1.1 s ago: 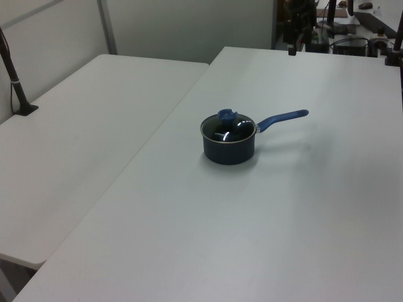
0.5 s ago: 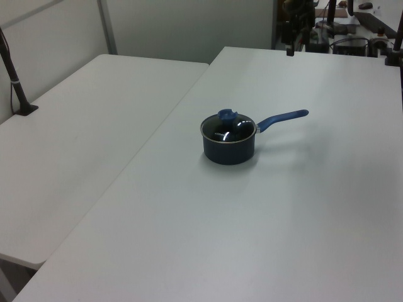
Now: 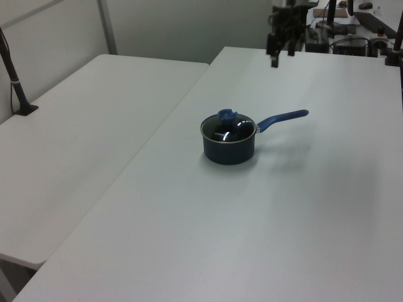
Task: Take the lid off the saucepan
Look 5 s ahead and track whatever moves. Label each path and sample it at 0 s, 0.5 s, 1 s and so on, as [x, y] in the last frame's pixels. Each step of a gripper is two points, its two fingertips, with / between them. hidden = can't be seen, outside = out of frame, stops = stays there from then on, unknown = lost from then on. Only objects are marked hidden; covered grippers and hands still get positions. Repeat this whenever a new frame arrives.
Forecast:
glass lid with blue knob: [229, 126] [229, 126] [229, 126] [229, 126] [228, 126] [229, 112] [237, 105] [250, 112] [261, 151] [258, 181] [259, 197]
gripper: [290, 57]/[275, 67] [258, 84]/[240, 94] [242, 98]/[223, 108] [234, 112]/[216, 123] [232, 118]/[220, 125] [231, 110]/[220, 117] [241, 75]/[230, 81] [252, 96]/[243, 104] [262, 136]/[254, 146] [259, 167]/[251, 179] [261, 183]/[252, 196]

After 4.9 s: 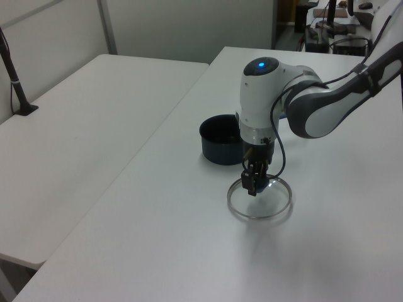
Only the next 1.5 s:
gripper: [261, 182]/[252, 194] [262, 183]/[252, 199] [261, 157]/[247, 176] [286, 71]/[275, 86]

